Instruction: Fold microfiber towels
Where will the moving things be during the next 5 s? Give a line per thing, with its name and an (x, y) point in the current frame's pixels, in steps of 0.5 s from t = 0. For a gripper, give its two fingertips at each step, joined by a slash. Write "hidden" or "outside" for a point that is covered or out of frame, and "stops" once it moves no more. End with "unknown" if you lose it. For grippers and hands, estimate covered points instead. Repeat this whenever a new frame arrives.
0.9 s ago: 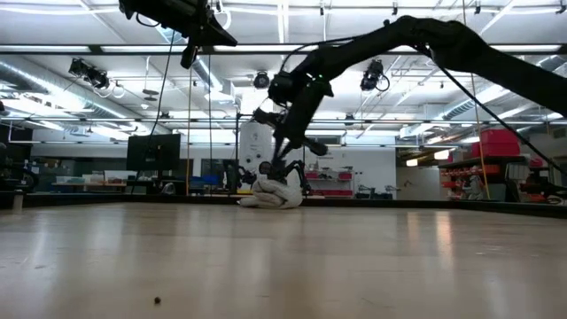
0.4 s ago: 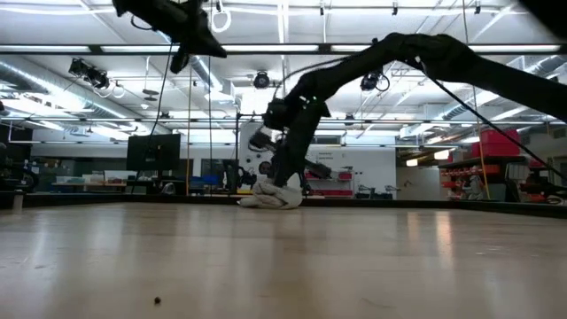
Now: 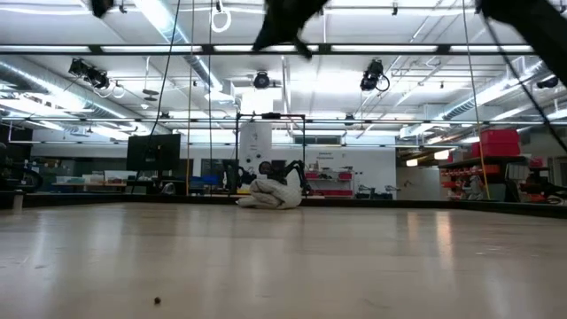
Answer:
robot's left gripper: outside (74, 25)/(74, 25) (115, 87)/(115, 86) (132, 74)/(133, 73) (138, 82)/(138, 81) (138, 57)/(138, 56) (139, 64)/(139, 63) (172, 109)/(172, 108) (153, 91)/(153, 90) (157, 87)/(157, 86) (158, 89)/(158, 89)
robot's right gripper: (250, 60)/(250, 60) outside (418, 36)/(418, 40) outside (467, 64)/(450, 77) (428, 114)/(429, 120) (426, 128)/(429, 136) (427, 130)/(429, 135) (428, 132)/(428, 135) (426, 142)/(426, 143) (414, 112)/(417, 116)

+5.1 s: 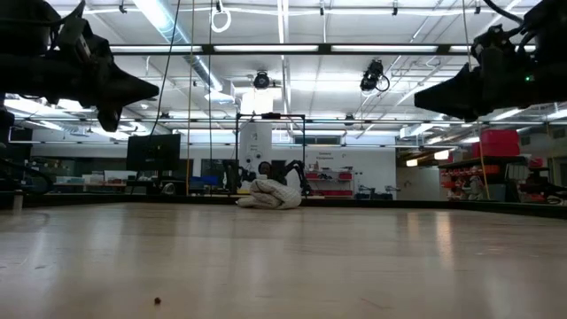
robot's left gripper: (159, 92)/(158, 92) (160, 101)/(160, 101) (160, 111)/(160, 110) (160, 111)/(160, 110) (158, 103)/(158, 103) (164, 102)/(163, 100) stops
robot's right gripper: (413, 100)/(414, 105) (436, 90)/(433, 102) (448, 90)/(441, 103) (461, 71)/(443, 93) (467, 91)/(448, 109) (454, 24)/(439, 45) outside outside outside outside outside

